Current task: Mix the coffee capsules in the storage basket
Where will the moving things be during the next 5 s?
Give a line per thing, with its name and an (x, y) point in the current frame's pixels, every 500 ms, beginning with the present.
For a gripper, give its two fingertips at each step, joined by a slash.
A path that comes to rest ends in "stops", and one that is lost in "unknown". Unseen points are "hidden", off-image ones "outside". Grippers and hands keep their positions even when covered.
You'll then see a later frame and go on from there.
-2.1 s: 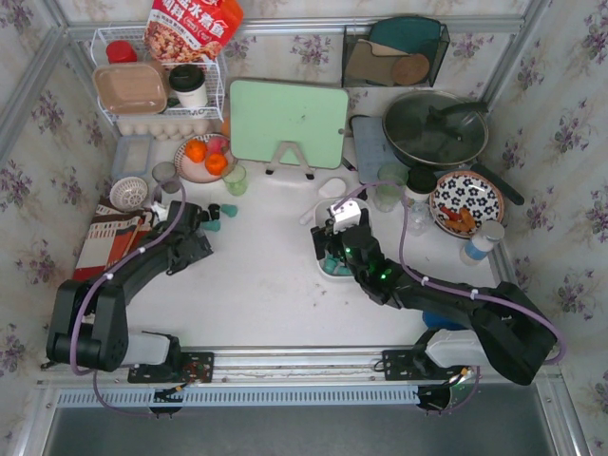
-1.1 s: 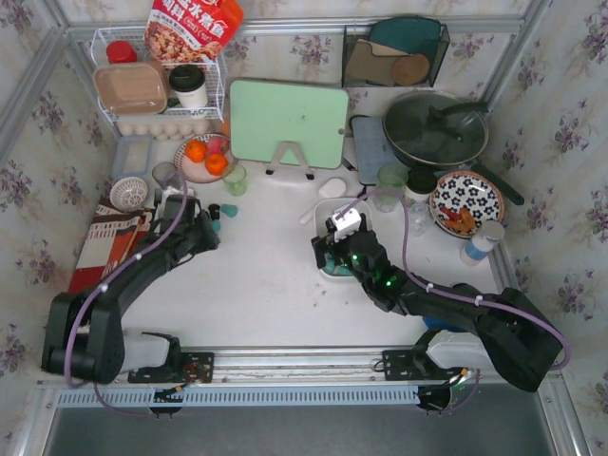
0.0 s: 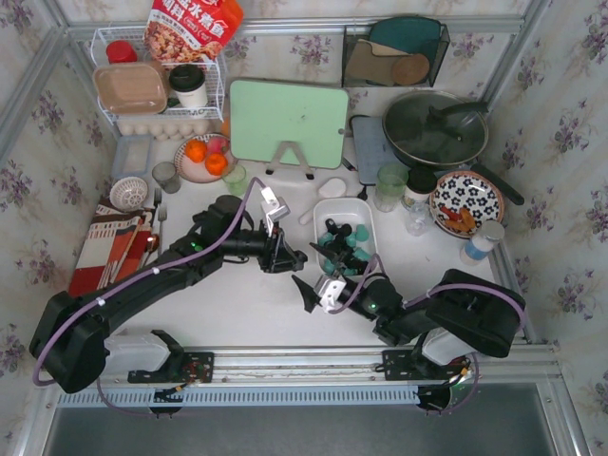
black coffee capsule: (299, 257) (296, 258) (295, 258) (295, 258) (305, 249) (322, 231) (339, 214) stops
teal coffee capsule: hidden (165, 258) (165, 258) (165, 258) hidden hidden hidden (165, 258) (166, 259) (173, 259) (178, 260)
robot's left gripper: (300, 259)/(303, 264) (296, 255)/(300, 260) (296, 258)/(300, 263) (294, 254)/(301, 262) (262, 237)/(277, 245) (188, 247)/(213, 243) (159, 269)/(182, 257) (144, 273)/(164, 256) (157, 252)/(170, 246) (169, 258)/(177, 255) (172, 259)/(181, 257)
robot's right gripper: (292, 275)/(309, 244) (287, 276)/(300, 249) (288, 268)/(296, 253) (290, 268)/(298, 253) (308, 235)/(321, 224) (335, 202)/(354, 197) (332, 211)/(357, 205) (328, 234)/(352, 224) (319, 237)/(340, 227) stops

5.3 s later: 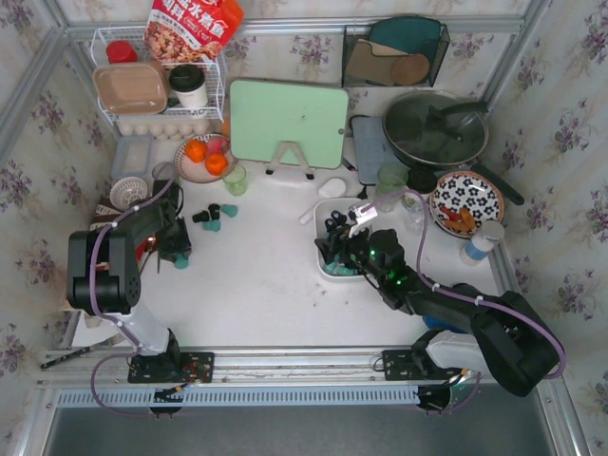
teal coffee capsule: (181, 260) (215, 259) (254, 258) (293, 257) (293, 258) (293, 259) (293, 261) hidden hidden hidden hidden
robot's left gripper: (178, 261)/(187, 259) (224, 236)/(232, 235) (293, 236)/(298, 241) (298, 250)/(301, 256) (296, 252)/(300, 259) (297, 252)/(301, 258) (297, 251)/(302, 259) (278, 235)/(291, 248) (227, 231)/(248, 236) (207, 235)/(228, 235) (200, 231)/(218, 228)
robot's right gripper: (316, 239)/(335, 229) (313, 256)/(332, 239) (297, 286)/(310, 254) (287, 273)/(300, 246) (289, 272)/(301, 247) (287, 271)/(295, 252) (289, 267)/(296, 252) (305, 249)/(315, 236) (332, 200)/(348, 195) (343, 207)/(362, 204) (341, 206)/(361, 202)

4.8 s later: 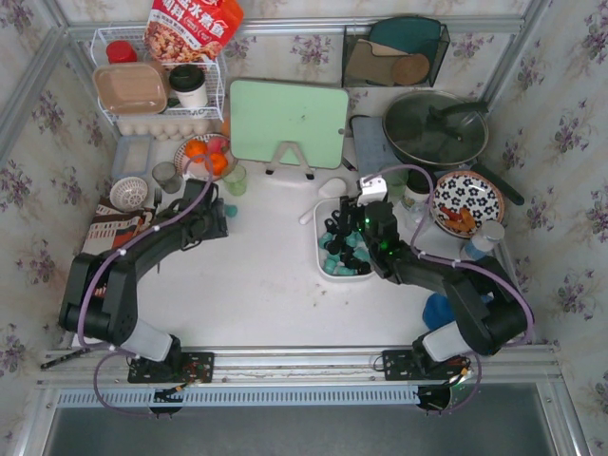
teal coffee capsule: hidden (211, 225) (214, 227) (236, 236) hidden hidden hidden hidden hidden (321, 229) (321, 229)
robot's left gripper: (203, 234)/(223, 232) (203, 222)/(221, 218) (207, 229)/(223, 225) (223, 239)/(236, 237) (278, 243)/(286, 256) (307, 242)/(310, 259) (314, 241)/(317, 258) (296, 225)/(308, 258) (216, 211)/(248, 223) (189, 231)/(220, 227) (186, 227)/(213, 220)
robot's right gripper: (341, 205)/(365, 201) (338, 220)/(358, 215) (330, 223)/(350, 217) (330, 224)/(348, 217) (314, 220)/(330, 213) (305, 246)/(315, 240) (300, 250)/(306, 245) (315, 232)/(322, 229) (321, 218)/(331, 215) (320, 219)/(339, 213) (323, 229)/(341, 222)

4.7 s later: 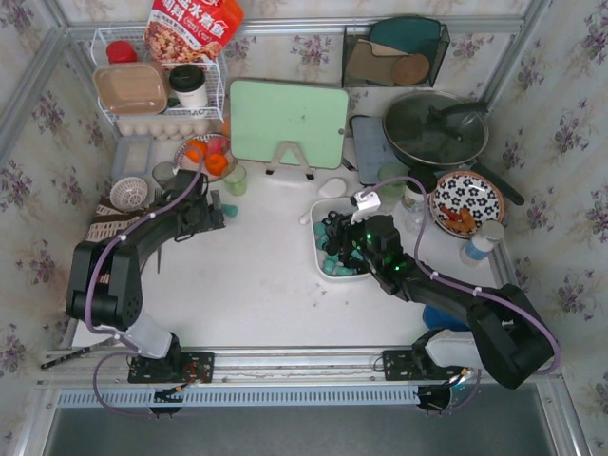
black coffee capsule: hidden hidden (200, 217) (201, 220) (246, 230) (283, 259) (299, 275) (301, 274) (299, 274) (296, 275) (305, 251)
robot's left gripper: (191, 230)/(219, 225) (188, 224)/(210, 218) (192, 223)/(210, 217) (196, 227)/(208, 222) (232, 225)/(245, 229) (285, 241)/(293, 257) (300, 235)/(307, 255) (291, 255)/(297, 285) (301, 255)/(303, 282) (298, 267)/(298, 280) (298, 240)/(301, 254)
robot's right gripper: (326, 227)/(344, 221) (321, 230)/(338, 223) (320, 231)/(336, 225) (319, 232)/(335, 225) (320, 232)/(335, 225) (316, 232)/(330, 225) (309, 231)/(322, 223) (316, 230)/(331, 222) (316, 231)/(330, 223) (318, 230)/(333, 222) (322, 226)/(338, 219)

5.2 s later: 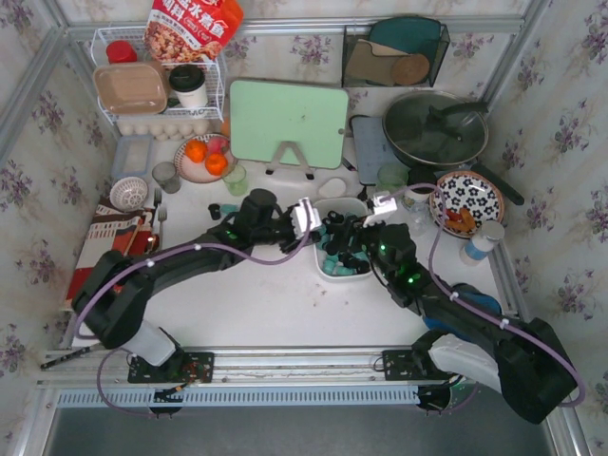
black coffee capsule: (313, 237) (325, 231) stops
black coffee capsule: (214, 211) (214, 211) hidden (214, 212) (212, 214) (245, 215) (326, 213) (330, 210) stops
teal coffee capsule: (229, 210) (229, 210) hidden (229, 210) (229, 210) (229, 210) hidden (229, 210) (229, 210) (238, 211) (250, 212)
robot's left gripper: (312, 227)/(315, 241) (299, 206)/(313, 227) (205, 216)/(225, 219) (203, 215)/(217, 215) (208, 214)/(217, 214) (227, 211)/(234, 211) (325, 205)/(336, 213) (245, 196)/(268, 201) (213, 214)/(236, 213) (217, 209)/(237, 210) (219, 220)/(233, 221)
robot's right gripper: (333, 223)/(350, 219) (341, 219)/(362, 216) (333, 223)/(352, 218) (331, 224)/(349, 219) (329, 224)/(348, 219) (334, 224)/(352, 219) (352, 218)/(371, 216) (348, 219)/(368, 216) (344, 220)/(364, 217) stops

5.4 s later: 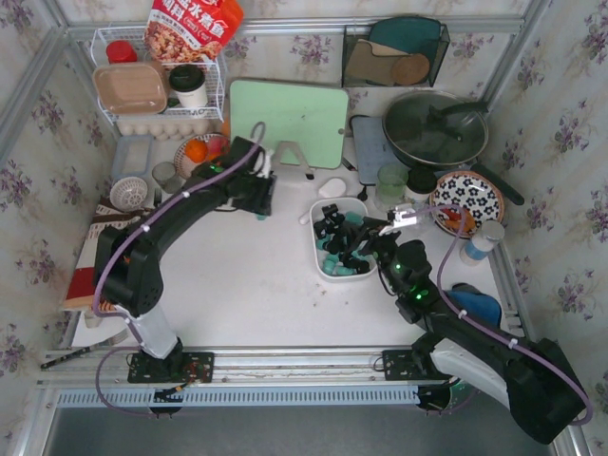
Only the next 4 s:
teal coffee capsule: (259, 213) (296, 220) (322, 228) (332, 231) stops
robot's left gripper: (255, 208)/(269, 212) (335, 210)/(348, 220) (300, 203)/(326, 222) (205, 229)/(239, 237) (151, 239)/(187, 235) (160, 244)/(194, 243) (163, 230)/(196, 230) (164, 227)/(196, 226) (169, 229)/(199, 228)
robot's right gripper: (346, 220)/(365, 216) (364, 220)/(385, 220) (386, 218)/(416, 226) (391, 213)/(422, 225) (390, 212)/(423, 220) (388, 215)/(420, 219) (376, 214)/(407, 212) (387, 214)/(418, 213) (385, 215)/(417, 211)

